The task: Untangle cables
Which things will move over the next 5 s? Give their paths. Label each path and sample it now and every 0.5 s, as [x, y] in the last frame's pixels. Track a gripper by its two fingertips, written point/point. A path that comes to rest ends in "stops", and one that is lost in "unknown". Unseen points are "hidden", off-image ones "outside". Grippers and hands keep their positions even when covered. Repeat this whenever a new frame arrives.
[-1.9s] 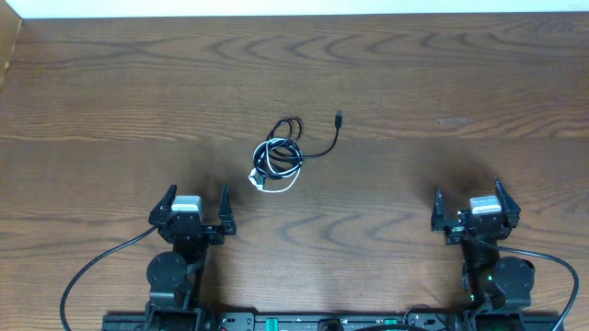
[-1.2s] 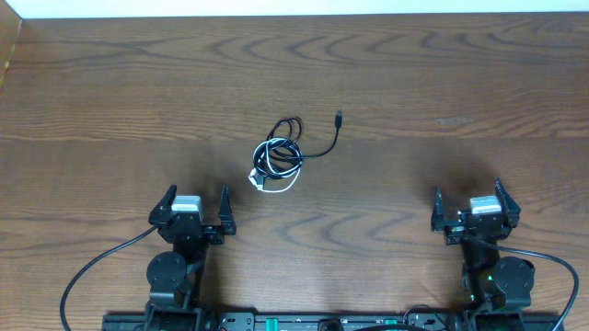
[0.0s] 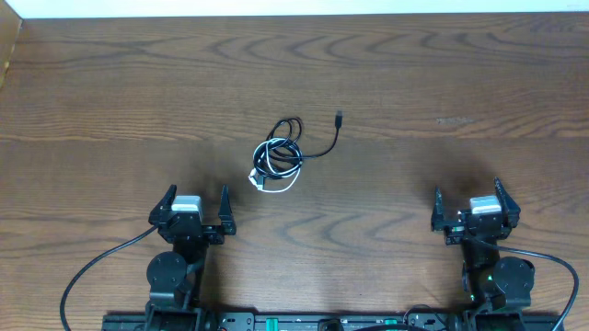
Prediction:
robot's left gripper: [178, 186]/[225, 188] [173, 186]/[222, 186] [164, 188]/[215, 187] [165, 202]/[218, 204] [190, 197]/[238, 197] [212, 191]/[255, 186] [238, 188]/[239, 188] [241, 181]/[243, 180] [238, 170]/[240, 169] [250, 170]/[255, 168] [264, 169]/[269, 168]

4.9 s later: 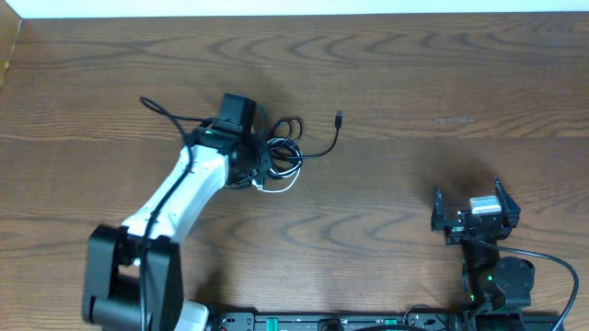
black cable: [288, 151] [293, 149] [282, 163] [275, 168] [275, 168] [275, 168] [275, 168] [277, 165] [287, 134] [273, 164] [271, 174]
white cable: [274, 166] [282, 165] [270, 177] [262, 181] [262, 181] [262, 181] [263, 181] [264, 178] [284, 150] [284, 165] [281, 177]
robot's left gripper: [261, 168]/[266, 167] [266, 176]/[268, 176] [250, 190]/[251, 189] [244, 160]/[254, 159] [248, 140]/[266, 136] [256, 138]/[281, 124] [271, 142]/[290, 126] [280, 136]/[282, 134] [289, 106]/[291, 106] [279, 126]/[281, 126] [270, 139]/[274, 139]

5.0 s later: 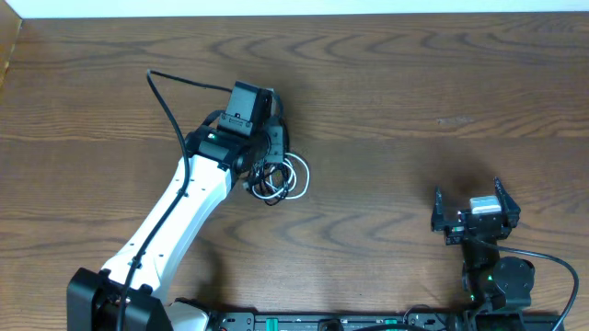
black cable: [271, 174] [293, 171] [293, 171] [293, 171] [298, 170] [309, 168] [312, 165] [300, 161] [290, 175] stops
white cable: [281, 177] [284, 177] [284, 177] [284, 177] [291, 176] [309, 175] [317, 172] [306, 165] [294, 178] stops
robot's left gripper: [270, 139]/[274, 139] [273, 132]/[302, 133] [315, 132]/[343, 135] [316, 142]/[342, 141] [334, 135]/[337, 135] [334, 128]/[336, 128] [309, 149]/[310, 149] [298, 101]/[301, 101] [282, 147]/[285, 147] [281, 149]/[301, 151] [294, 125]/[312, 127]

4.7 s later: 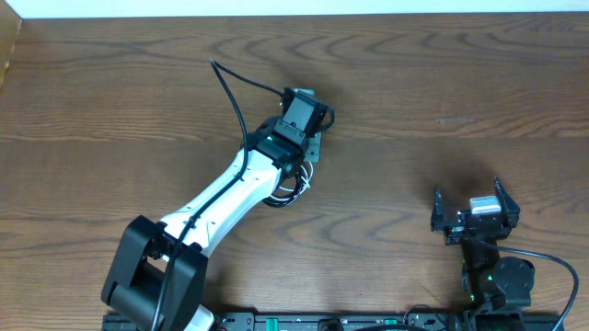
black cable: [288, 177] [290, 176] [292, 172] [294, 168] [296, 166] [297, 165] stops
white cable: [290, 182] [294, 179] [297, 177] [299, 175] [300, 173] [297, 172] [297, 167] stops
robot's left gripper: [288, 133]/[310, 135] [288, 130]/[313, 133] [300, 130]/[304, 130] [296, 104]/[298, 104] [294, 123]/[296, 123] [311, 119]/[313, 119] [318, 123]/[345, 134] [277, 112]/[315, 121] [241, 156]/[276, 157] [242, 163]/[280, 163] [240, 163]/[279, 164]

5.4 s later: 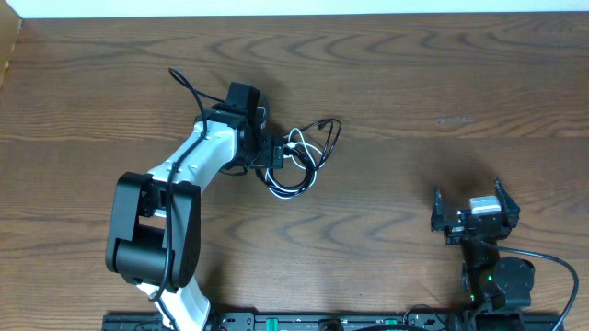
robot's left gripper: [241, 160]/[280, 160] [241, 160]/[280, 160] [241, 160]/[280, 160] [241, 160]/[280, 160] [241, 160]/[280, 160] [241, 160]/[280, 160] [241, 160]/[280, 160] [241, 160]/[280, 160] [241, 160]/[280, 160] [241, 160]/[280, 160] [244, 148]/[282, 148]

